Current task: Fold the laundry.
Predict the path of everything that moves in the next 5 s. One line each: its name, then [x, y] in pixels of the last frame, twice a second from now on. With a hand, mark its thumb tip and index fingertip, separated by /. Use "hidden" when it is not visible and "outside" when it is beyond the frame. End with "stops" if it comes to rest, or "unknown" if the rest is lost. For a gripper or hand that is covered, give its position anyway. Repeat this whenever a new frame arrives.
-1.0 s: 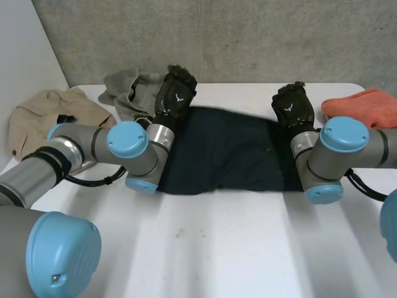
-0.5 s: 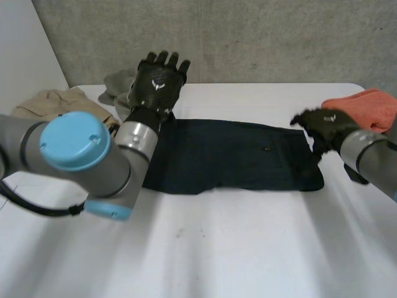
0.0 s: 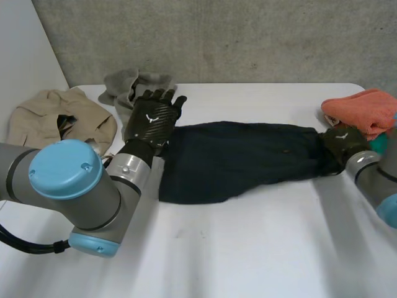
dark navy shorts: [241, 159] [235, 164] [213, 171] [213, 171] [221, 171] [221, 171] [221, 171] [218, 165] [220, 151] [244, 154] [258, 148]
left robot hand: [168, 153]/[184, 98] [169, 151]/[182, 90] [175, 132]/[185, 72] [183, 153]/[194, 122] [188, 163]/[198, 129] [195, 155]/[217, 100] [200, 169]/[243, 102] [201, 171]/[243, 105] [198, 168]/[240, 102] [195, 163]/[235, 97] [194, 162]/[233, 97]
right robot hand: [324, 163]/[319, 139] [258, 129]/[247, 105] [231, 135]/[218, 75] [230, 148]/[210, 122] [252, 160]/[241, 134] [257, 171]/[242, 126] [239, 196]/[219, 154] [232, 181]/[217, 145] [227, 160]/[215, 134] [258, 162]/[245, 141] [275, 153]/[262, 134]

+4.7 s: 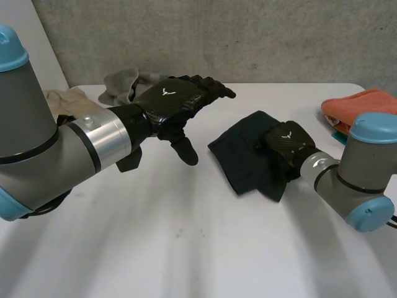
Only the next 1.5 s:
dark navy shorts: [254, 155] [260, 144] [266, 133] [271, 124]
right robot hand: [270, 163]/[257, 143] [277, 147]/[265, 127] [284, 132]/[273, 111] [290, 119]/[279, 98]

